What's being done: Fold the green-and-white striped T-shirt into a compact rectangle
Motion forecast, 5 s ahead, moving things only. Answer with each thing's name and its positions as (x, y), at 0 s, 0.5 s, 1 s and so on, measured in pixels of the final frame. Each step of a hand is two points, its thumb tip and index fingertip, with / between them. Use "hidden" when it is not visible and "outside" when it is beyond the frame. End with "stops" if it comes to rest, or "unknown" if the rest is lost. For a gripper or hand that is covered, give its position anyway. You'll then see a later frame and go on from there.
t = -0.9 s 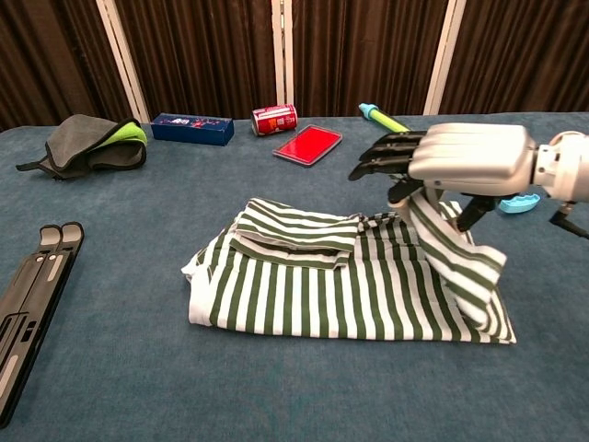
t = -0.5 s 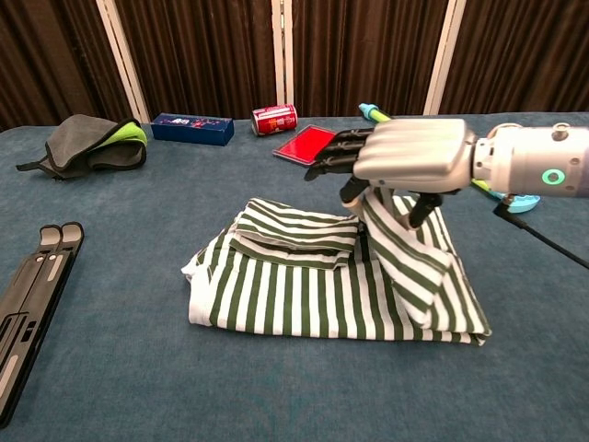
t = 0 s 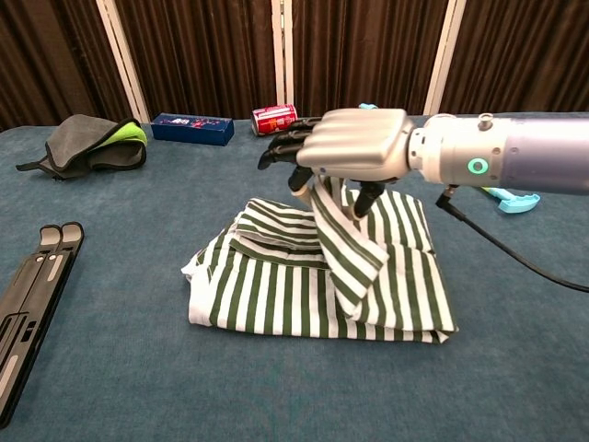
green-and-white striped T-shirt: (327, 266) (316, 264) (305, 265) (303, 266) stops
five-fingered robot hand: (351, 214)/(306, 199) (306, 216)/(261, 200) (269, 217)/(228, 200) (261, 217)/(212, 190) (268, 205)/(182, 129) (304, 236)/(215, 159) (281, 271)/(195, 195) (229, 287)/(141, 206) (250, 256)/(158, 172) (315, 195)/(221, 106) outside

